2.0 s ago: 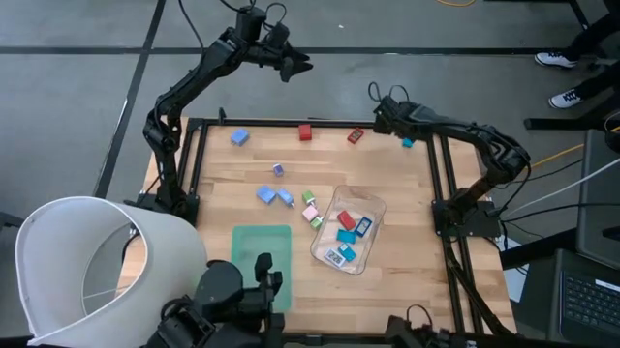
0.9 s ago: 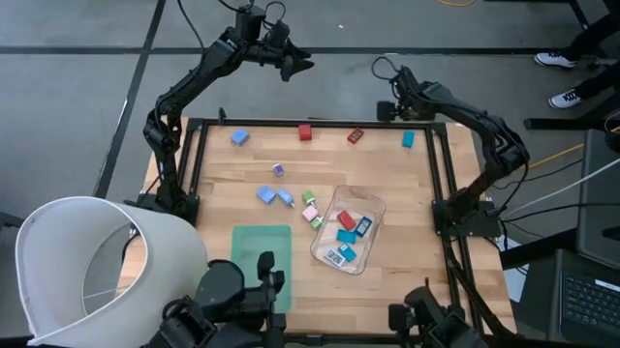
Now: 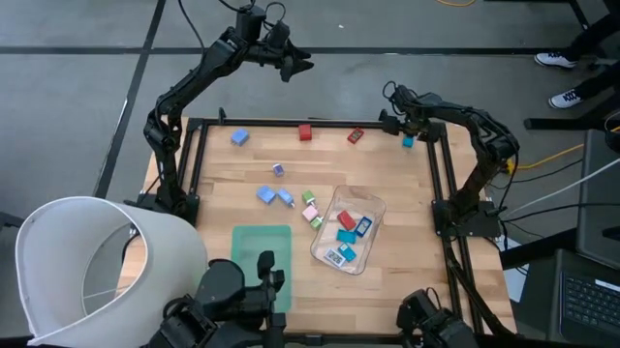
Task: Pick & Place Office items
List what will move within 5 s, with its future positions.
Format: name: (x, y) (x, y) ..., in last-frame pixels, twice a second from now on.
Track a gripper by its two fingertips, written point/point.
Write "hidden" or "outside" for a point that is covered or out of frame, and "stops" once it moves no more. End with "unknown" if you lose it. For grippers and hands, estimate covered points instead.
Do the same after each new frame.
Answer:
robot's right gripper: (398, 135)/(418, 139) (394, 138)/(411, 142) (399, 142)/(416, 145) (399, 139)/(415, 143) (397, 142)/(409, 145) (399, 145)/(404, 146) (391, 152)/(394, 153) (404, 134)/(404, 134) (399, 135)/(399, 135) (405, 129)/(405, 129) (397, 141)/(397, 141)

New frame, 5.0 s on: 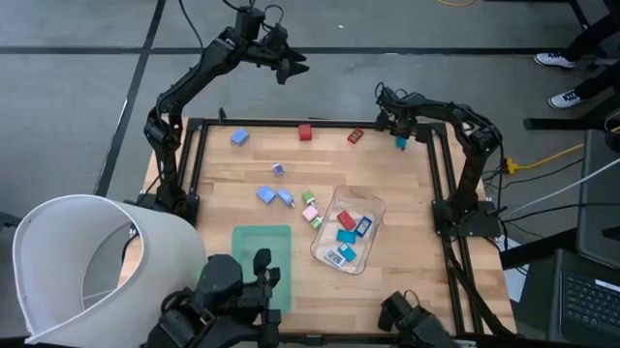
teal eraser: (401, 141) (360, 183) (360, 179) (359, 175) (358, 172) hidden hidden (358, 172) stops
robot's left gripper: (306, 59)/(309, 69) (310, 63)/(312, 72) (312, 60)/(314, 69) (322, 103)/(320, 117) (345, 138)/(339, 153) (367, 160)/(357, 170) (366, 146)/(361, 159) (351, 143)/(360, 147) (355, 157)/(368, 155) (356, 173)/(369, 170) (349, 167)/(362, 164)
robot's right gripper: (397, 141)/(397, 141) (360, 181)/(360, 181) (353, 138)/(357, 138) (371, 79)/(378, 77) (402, 62)/(409, 55) (385, 78)/(390, 71) (384, 75)/(389, 69) (389, 62)/(394, 56) (385, 69)/(390, 61) (383, 76)/(386, 68) (383, 76)/(386, 68)

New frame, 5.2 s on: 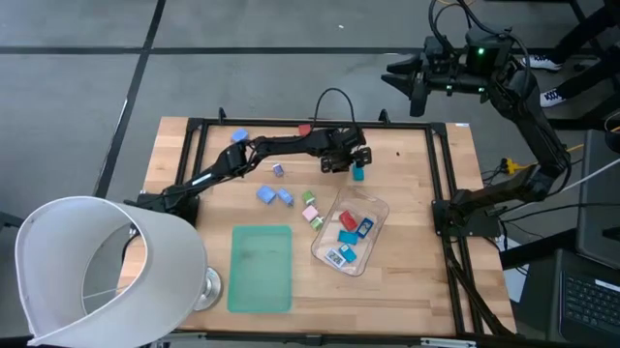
teal eraser: (358, 172) (362, 177) (373, 176) stops
robot's left gripper: (350, 171)/(362, 169) (353, 183)/(360, 182) (369, 177)/(369, 177) (377, 172)/(377, 172) (387, 163)/(387, 163) (371, 99)/(371, 99) (297, 77)/(298, 80) (256, 53)/(267, 65) (261, 62)/(271, 74) stops
robot's right gripper: (382, 76)/(384, 68) (376, 79)/(379, 71) (376, 79)/(379, 71) (376, 79)/(379, 70) (378, 74)/(381, 66) (396, 78)/(401, 71) (380, 110)/(387, 105) (382, 171)/(396, 165) (374, 174)/(394, 169) (367, 177)/(382, 174) (367, 179)/(379, 176)

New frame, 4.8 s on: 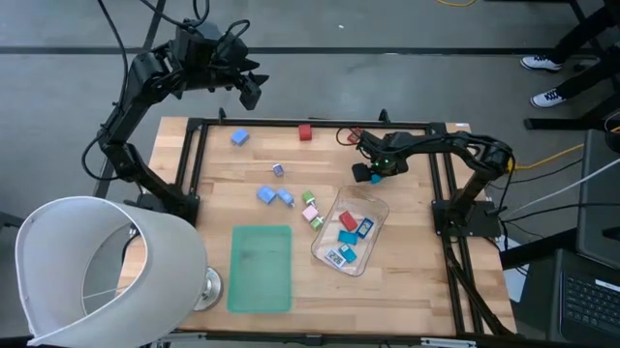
teal eraser: (375, 175) (374, 175) hidden (332, 179) (347, 227) (346, 235) (345, 243) (344, 248) stops
robot's left gripper: (259, 66)/(268, 77) (259, 66)/(268, 76) (226, 41)/(236, 52) (208, 40)/(218, 51) (216, 47)/(226, 58) (216, 47)/(226, 57) (217, 48)/(226, 58) (214, 45)/(224, 56) (214, 45)/(224, 56) (215, 50)/(224, 63) (215, 52)/(224, 65)
robot's right gripper: (366, 179)/(380, 176) (368, 179)/(376, 177) (340, 150)/(347, 149) (332, 194)/(334, 188) (357, 235)/(360, 229) (339, 226)/(346, 212) (300, 121)/(305, 118) (324, 100)/(334, 107) (345, 116)/(355, 124) (344, 126)/(354, 135) (355, 126)/(366, 134)

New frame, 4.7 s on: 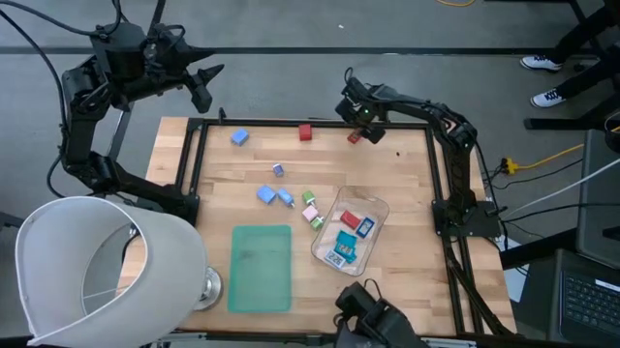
red eraser with dark label: (356, 135) (356, 135) (355, 135) (353, 136) (353, 137) hidden hidden hidden hidden (345, 206) (342, 207)
robot's left gripper: (215, 52)/(224, 65) (215, 52)/(224, 65) (215, 53)/(224, 66) (215, 54)/(223, 68) (215, 54)/(223, 68) (215, 54)/(223, 67) (222, 54)/(230, 67) (240, 59)/(249, 69) (267, 77)/(274, 87) stops
robot's right gripper: (347, 126)/(357, 134) (356, 124)/(366, 132) (347, 134)/(357, 141) (348, 137)/(355, 142) (346, 139)/(353, 143) (332, 114)/(338, 118) (309, 151)/(315, 152) (351, 214)/(355, 207) (355, 225)/(357, 218) (345, 210)/(348, 204) (342, 209)/(351, 202)

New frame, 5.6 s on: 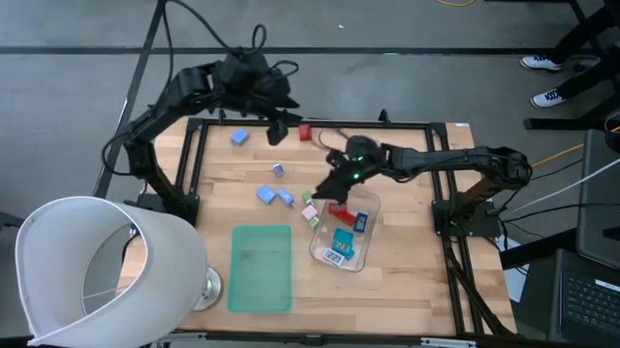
robot's left gripper: (299, 107)/(302, 119) (309, 93)/(313, 105) (310, 91)/(314, 103) (304, 93)/(308, 105) (295, 140)/(295, 152) (295, 175)/(294, 186) (294, 185)/(293, 195) (285, 190)/(280, 200) (291, 195)/(285, 204) (285, 202)/(283, 208) (311, 183)/(310, 189)
robot's right gripper: (312, 196)/(316, 189) (354, 164)/(348, 156) (384, 176)/(372, 167) (433, 199)/(422, 184) (465, 205)/(453, 190) (449, 217)/(438, 203) (426, 220)/(415, 207) (441, 221)/(429, 208) (440, 219)/(428, 205) (439, 217)/(427, 204) (432, 219)/(421, 206)

